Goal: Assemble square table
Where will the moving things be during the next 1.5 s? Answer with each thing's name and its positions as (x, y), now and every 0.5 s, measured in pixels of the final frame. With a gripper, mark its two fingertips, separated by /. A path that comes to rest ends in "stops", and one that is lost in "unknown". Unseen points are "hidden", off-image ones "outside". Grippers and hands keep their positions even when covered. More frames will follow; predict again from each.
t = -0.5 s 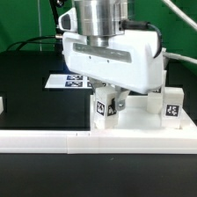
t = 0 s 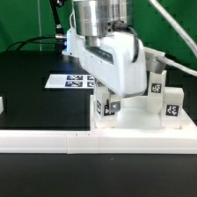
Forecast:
white square tabletop with legs: (138, 115) (136, 113) (134, 113) (134, 115)
gripper: (107, 103)/(112, 109) (109, 103)/(105, 110) (108, 102)/(99, 109) (119, 92)/(102, 105)

